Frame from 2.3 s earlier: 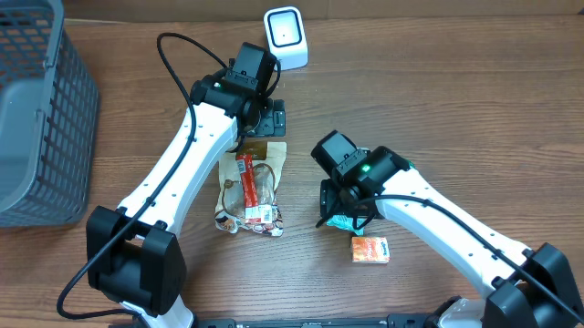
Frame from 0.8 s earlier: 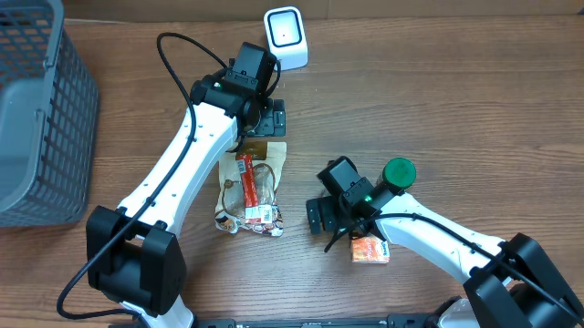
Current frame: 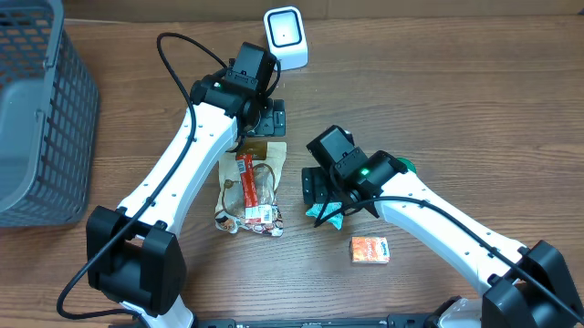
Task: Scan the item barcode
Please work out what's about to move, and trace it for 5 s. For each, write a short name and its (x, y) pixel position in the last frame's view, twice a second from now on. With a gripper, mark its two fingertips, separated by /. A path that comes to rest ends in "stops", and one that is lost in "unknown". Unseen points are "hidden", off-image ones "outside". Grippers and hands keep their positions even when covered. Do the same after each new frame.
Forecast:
teal packet: (332, 202) (332, 202) (334, 200) (328, 195) (328, 193) (328, 193) (328, 193) hidden hidden hidden (317, 190)
robot's left gripper: (226, 124)/(272, 122) (226, 124)/(272, 122) (216, 118)/(261, 115) (162, 120)/(204, 104) stops
robot's right gripper: (307, 187)/(346, 183) (313, 200)/(353, 198) (324, 187)/(364, 195) (305, 178)/(343, 183) (307, 168)/(343, 168) (292, 200)/(333, 191) (311, 212)/(339, 204) (308, 211)/(330, 202) (312, 215)/(333, 205) (319, 211)/(330, 205) (315, 202)/(317, 201)

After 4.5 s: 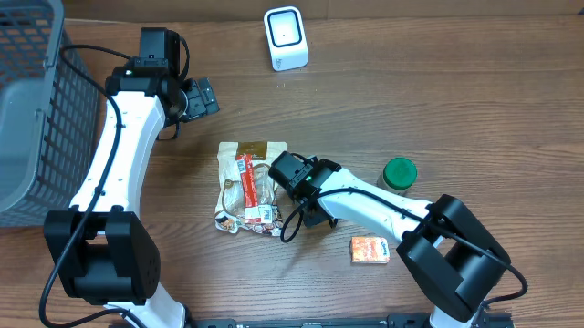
teal packet: hidden (317, 190) hidden (299, 183) hidden hidden hidden (272, 60) (277, 45) (282, 26) (288, 22)
robot's right gripper: (319, 211)/(330, 205) (315, 202)/(317, 201) (297, 189)/(303, 186) (286, 195)/(307, 183) (282, 200)/(300, 189) (294, 197)/(295, 196) (285, 180)/(286, 179) (270, 101)/(271, 100) (285, 28)/(286, 28) (272, 18)/(272, 19) (293, 26)/(293, 26)

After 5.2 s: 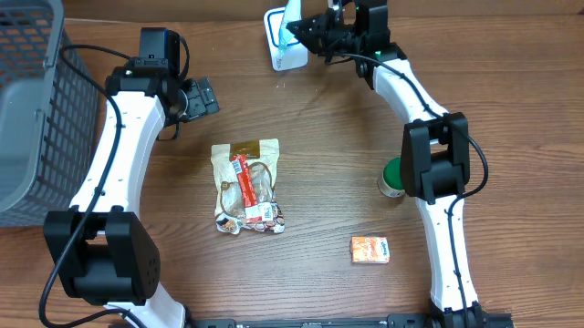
teal packet: (290, 24) (287, 35) (286, 43) (289, 30) (364, 88) (434, 147) (463, 169) (468, 170) stops
small orange tissue pack: (370, 250) (370, 250) (370, 250) (370, 250) (370, 250) (370, 250) (370, 250) (370, 250) (370, 250) (370, 250) (352, 237)
robot's right gripper: (289, 28)/(289, 28) (285, 45)/(286, 46) (287, 52)/(288, 54) (289, 42)/(290, 42) (361, 93)/(362, 93) (430, 147)/(431, 147) (452, 167)/(470, 172) (457, 146)/(477, 154) (439, 148)/(458, 161) (386, 230)/(398, 243) (360, 225)/(370, 241)

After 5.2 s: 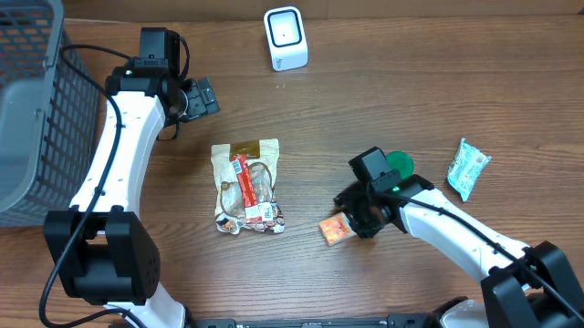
small orange tissue pack: (339, 228) (331, 224) (329, 223) (329, 223) (327, 220) (318, 206) stops
robot's right gripper: (342, 208)/(355, 226) (319, 192)/(339, 204) (335, 180)/(350, 187) (343, 203)/(353, 210) (335, 227)/(339, 230) (319, 190)/(332, 196) (317, 183)/(334, 191) (320, 202)/(335, 211) (323, 207)/(335, 215) (324, 208)/(333, 214) (325, 209)/(327, 211)

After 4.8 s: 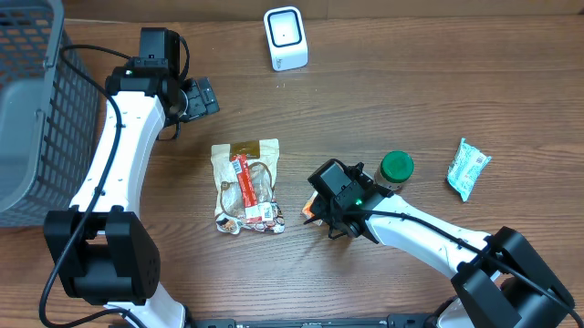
small orange tissue pack: (318, 206) (316, 203) (315, 199) (320, 151) (314, 155) (315, 151) (318, 156) (320, 163) (322, 163) (328, 119) (330, 38)
robot's right gripper: (327, 210)/(327, 210) (322, 207)/(326, 210) (324, 204)/(324, 204) (339, 145)/(339, 145) (325, 155)/(325, 155) (326, 152)/(326, 152) (327, 149)/(327, 149) (325, 154)/(325, 155) (326, 176)/(326, 176) (340, 129)/(340, 129) (340, 31)/(340, 31)

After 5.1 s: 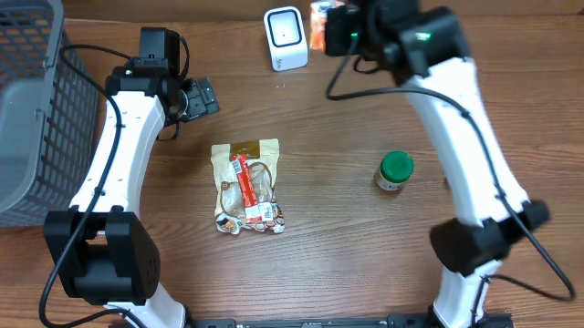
small orange tissue pack: (326, 26) hidden hidden hidden hidden hidden hidden (427, 114) (446, 156) (444, 167) (429, 162)
robot's right gripper: (334, 26)/(334, 26) (313, 21)/(313, 21) (311, 17)/(311, 16) (300, 12)/(300, 12) (296, 25)/(296, 25) (298, 28)/(298, 28) (356, 23)/(356, 23) (452, 106)/(452, 106) (452, 151)/(452, 151) (463, 165)/(481, 166) (430, 133)/(472, 147)

